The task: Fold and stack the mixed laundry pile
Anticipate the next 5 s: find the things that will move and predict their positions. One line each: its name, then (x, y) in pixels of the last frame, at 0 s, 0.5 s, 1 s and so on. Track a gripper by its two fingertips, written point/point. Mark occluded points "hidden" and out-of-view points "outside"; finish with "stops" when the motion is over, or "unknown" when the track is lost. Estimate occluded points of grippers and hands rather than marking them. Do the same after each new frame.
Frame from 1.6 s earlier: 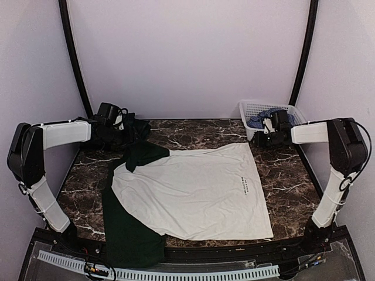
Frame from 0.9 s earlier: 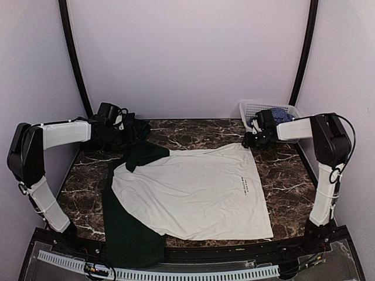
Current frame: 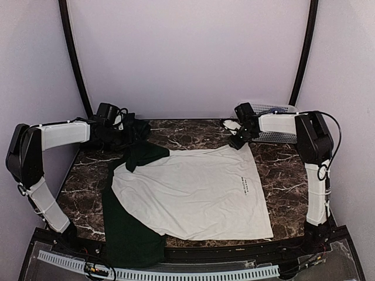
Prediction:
robot's left gripper: (130, 144)/(141, 140) (130, 144)/(141, 140) (125, 155)/(136, 150) (129, 162)/(140, 158) (136, 153)/(136, 153) (133, 134)/(133, 134) (123, 151)/(123, 150) (123, 182)/(123, 181) (118, 180)/(125, 172) (117, 174)/(127, 170) (129, 190)/(140, 192)
robot's right gripper: (230, 145)/(236, 139) (233, 147)/(234, 145) (234, 146)/(234, 146) (234, 145)/(234, 145) (235, 144)/(236, 144) (239, 145)/(239, 144) (242, 156)/(242, 156) (242, 172)/(242, 171) (240, 176)/(250, 166) (215, 164)/(225, 156) (201, 167)/(209, 162)

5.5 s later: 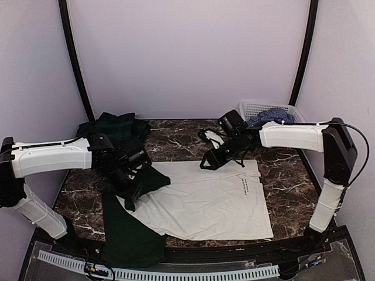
robot's left gripper: (124, 194)/(136, 199) (126, 200)/(135, 204) (131, 179)/(131, 179) (137, 163)/(137, 163) (137, 162)/(137, 161) (137, 161)/(137, 161) (137, 161)/(138, 160) (130, 158)/(131, 157) (118, 185)/(119, 184) (111, 196)/(115, 191) (114, 174)/(121, 169)
robot's right gripper: (201, 167)/(208, 163) (203, 168)/(211, 163) (205, 167)/(213, 162) (188, 168)/(193, 164) (138, 191)/(141, 183) (133, 195)/(138, 184) (137, 191)/(138, 187) (144, 183)/(144, 183) (154, 201)/(154, 200) (155, 210)/(156, 203) (175, 186)/(184, 169)

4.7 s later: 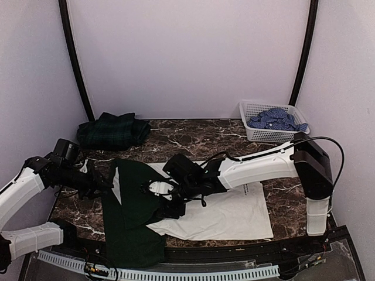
robot's left gripper: (108, 193)/(113, 186) (121, 161)/(127, 156) (129, 172)/(136, 169) (119, 174)/(126, 168) (121, 172)/(125, 167) (113, 159)/(122, 150) (145, 168)/(153, 167) (181, 186)/(185, 194) (189, 190)/(190, 198) (190, 194)/(191, 199) (178, 180)/(178, 180)
robot's right gripper: (158, 217)/(160, 203) (190, 177)/(200, 162) (187, 186)/(197, 174) (184, 175)/(196, 163) (182, 174)/(194, 163) (178, 177)/(191, 167) (181, 175)/(193, 168) (183, 176)/(195, 171) stops

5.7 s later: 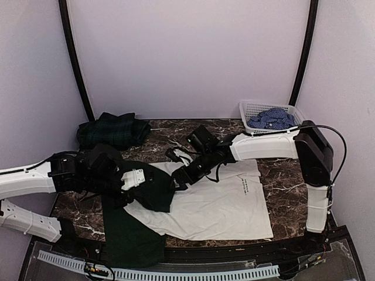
robot's left gripper: (142, 196)/(142, 197) (138, 208)/(139, 214) (114, 148)/(125, 152) (111, 171)/(118, 167) (118, 172)/(124, 167) (122, 172)/(125, 169) (122, 155)/(122, 155) (116, 162)/(121, 158) (126, 188)/(133, 185) (127, 213)/(134, 210) (132, 213)/(132, 213)
robot's right gripper: (168, 190)/(180, 183) (181, 180)/(191, 175) (169, 198)/(176, 194) (166, 205)/(173, 201) (165, 206)/(171, 203) (166, 210)/(167, 209) (168, 209)/(168, 209) (175, 212)/(175, 212) stops

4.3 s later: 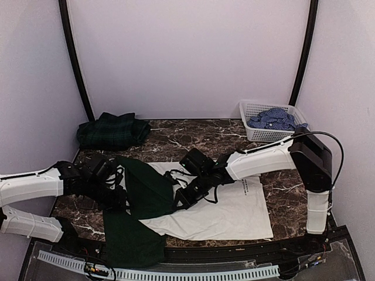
white T-shirt with dark green sleeves: (182, 203) (182, 203) (182, 204) (182, 205) (182, 204) (182, 201) (182, 199) (180, 191) stops
robot's left gripper: (126, 210)/(134, 207) (131, 214)/(133, 213) (130, 211)/(130, 211) (126, 224)/(126, 224) (118, 226)/(131, 220) (111, 181)/(128, 172) (130, 178)/(144, 174) (138, 160)/(150, 154) (132, 164)/(148, 161) (126, 193)/(142, 189) (125, 203)/(140, 198)
robot's right gripper: (174, 209)/(174, 209) (174, 209)/(174, 209) (174, 209)/(174, 208) (175, 212)/(179, 209) (181, 206)/(195, 198) (214, 175)/(229, 172) (216, 171)/(231, 169) (218, 163)/(233, 161) (222, 191)/(236, 184) (245, 218)/(262, 216) (254, 222)/(269, 219)

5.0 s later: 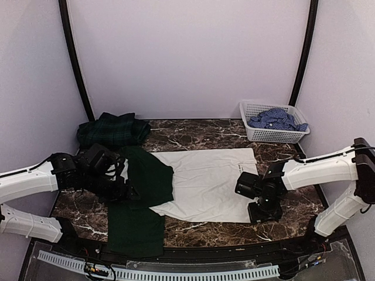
white T-shirt with dark green sleeves: (180, 191) (180, 191) (180, 191) (180, 191) (180, 191) (180, 191) (179, 188) (179, 181) (181, 173) stops
robot's left gripper: (125, 203)/(140, 198) (116, 209)/(131, 203) (104, 221)/(118, 214) (101, 234)/(112, 229) (108, 227)/(118, 223) (114, 227)/(115, 227) (113, 214)/(113, 213) (113, 182)/(113, 181) (120, 161)/(121, 161) (126, 165)/(127, 164) (109, 157)/(119, 149)
robot's right gripper: (254, 222)/(269, 219) (254, 222)/(265, 218) (257, 220)/(257, 220) (256, 219)/(256, 219) (256, 219)/(256, 219) (256, 218)/(256, 218) (258, 207)/(258, 207) (261, 184)/(261, 184) (256, 164)/(256, 163) (246, 160)/(247, 160) (253, 152)/(265, 151)

